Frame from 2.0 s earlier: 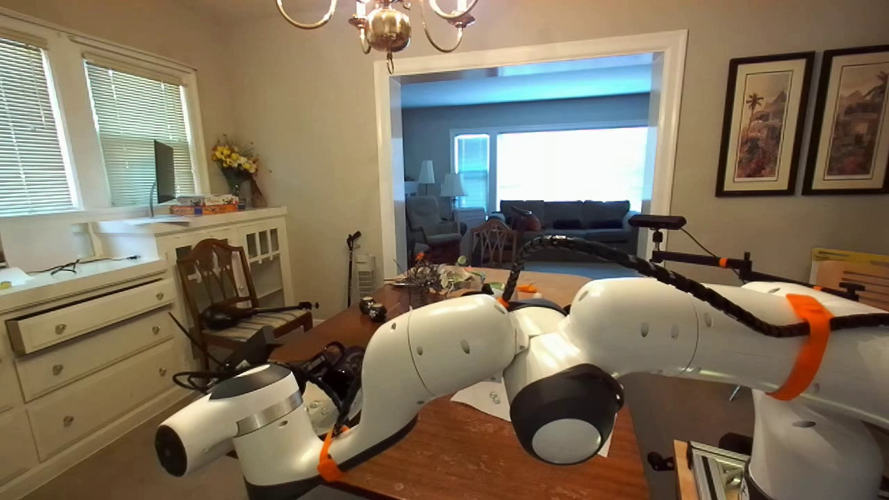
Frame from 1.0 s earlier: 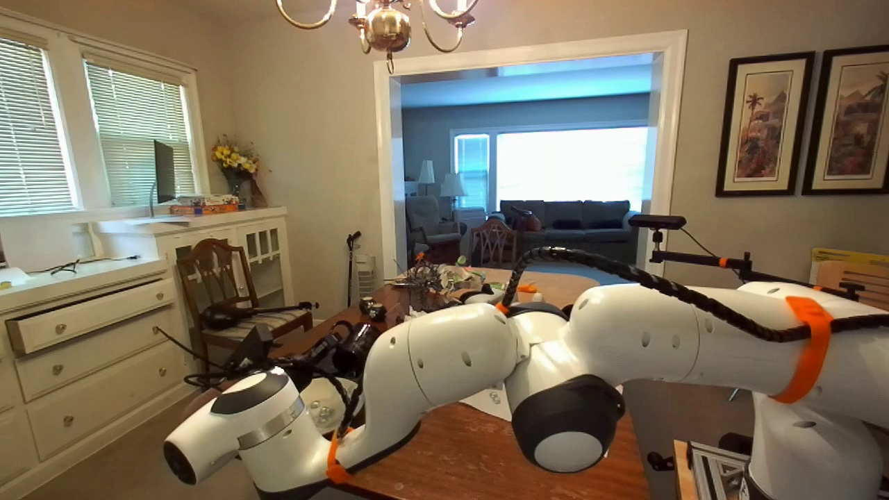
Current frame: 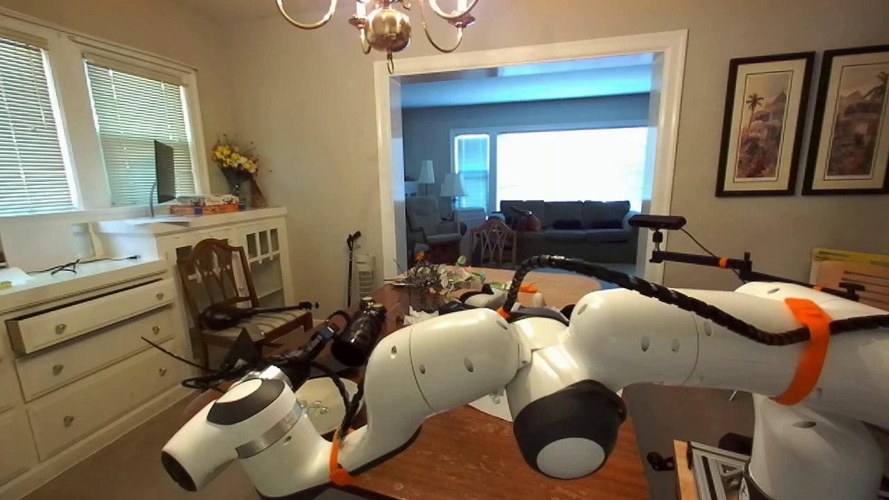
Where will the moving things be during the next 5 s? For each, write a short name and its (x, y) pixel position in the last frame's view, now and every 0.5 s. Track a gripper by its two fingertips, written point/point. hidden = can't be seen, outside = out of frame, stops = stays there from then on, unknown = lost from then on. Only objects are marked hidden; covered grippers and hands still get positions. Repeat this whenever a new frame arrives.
black mug: (360, 336) (352, 341) (349, 351) (348, 362) (344, 373) (343, 376) (347, 375) (364, 367) (376, 362) (386, 358) (397, 349)
gripper: (330, 329)/(334, 324) (328, 325)/(334, 321) (339, 323)/(346, 323) (346, 335)/(352, 337) (346, 344)/(350, 350) (347, 351)/(349, 358) (355, 352)/(356, 360) (376, 347)/(374, 354) (387, 345)/(383, 351) (393, 347)/(387, 352) (401, 339)/(394, 343)

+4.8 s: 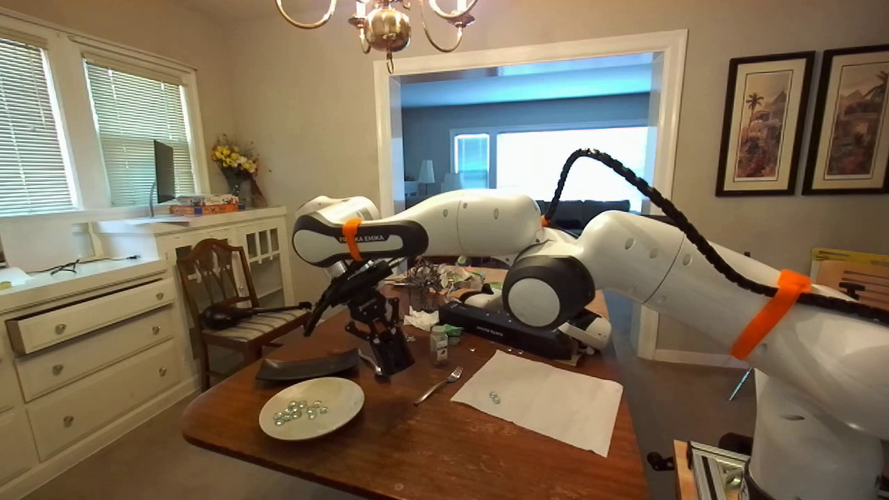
black mug: (392, 353) (406, 342) (406, 335) (405, 328) (404, 324) (403, 333) (406, 338) (408, 343) (409, 348) stops
gripper: (396, 343)/(389, 348) (408, 337)/(401, 341) (409, 334)/(402, 337) (408, 322)/(402, 323) (402, 321)/(396, 322) (401, 334)/(395, 335) (402, 339)/(396, 339) (404, 343)/(398, 343) (404, 349)/(398, 349) (408, 344)/(391, 344) (419, 309)/(390, 314)

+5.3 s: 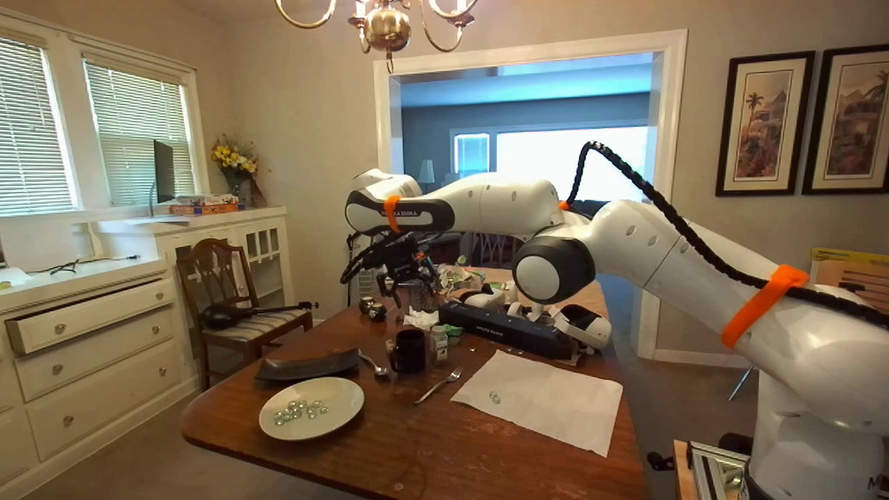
gripper: (433, 296)/(403, 306) (458, 297)/(431, 312) (455, 287)/(430, 304) (446, 288)/(420, 303) (459, 297)/(432, 308) (474, 318)/(446, 325) (474, 323)/(446, 328) (468, 311)/(440, 316) (464, 305)/(435, 309) (465, 316)/(436, 321) (468, 329)/(439, 335)

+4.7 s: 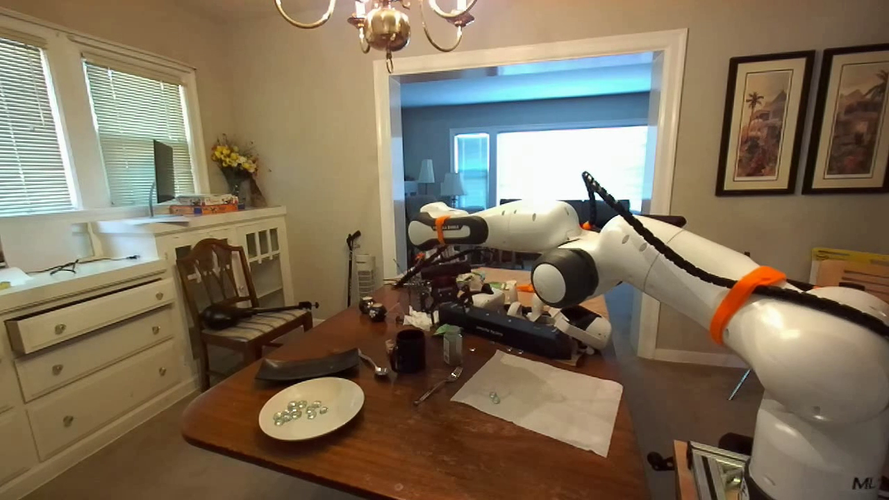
small white bottle: (451, 346) (451, 346) (453, 346) (451, 340) (440, 323) (430, 306) (418, 298) (416, 301) stops
gripper: (466, 321)/(437, 326) (469, 334)/(441, 340) (467, 346)/(447, 351) (463, 348)/(448, 351) (457, 322)/(442, 325) (444, 303)/(429, 304) (426, 307)/(410, 306) stops

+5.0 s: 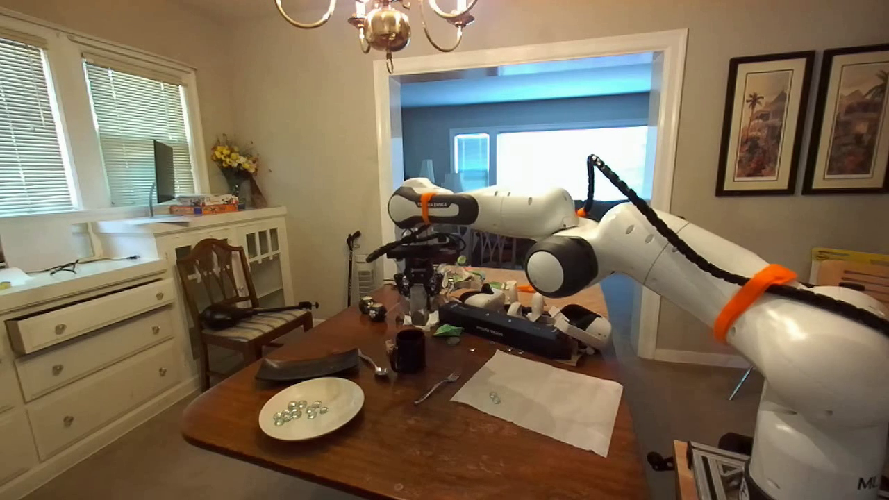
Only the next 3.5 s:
small white bottle: (418, 306) (414, 311) (410, 317) (407, 322) (410, 325) (411, 332) (413, 339) (415, 344)
gripper: (430, 310)/(414, 310) (426, 314)/(410, 313) (421, 320)/(406, 319) (419, 327)/(403, 326) (422, 328)/(406, 328) (422, 329)/(407, 329) (425, 330)/(408, 330) (417, 328)/(415, 328)

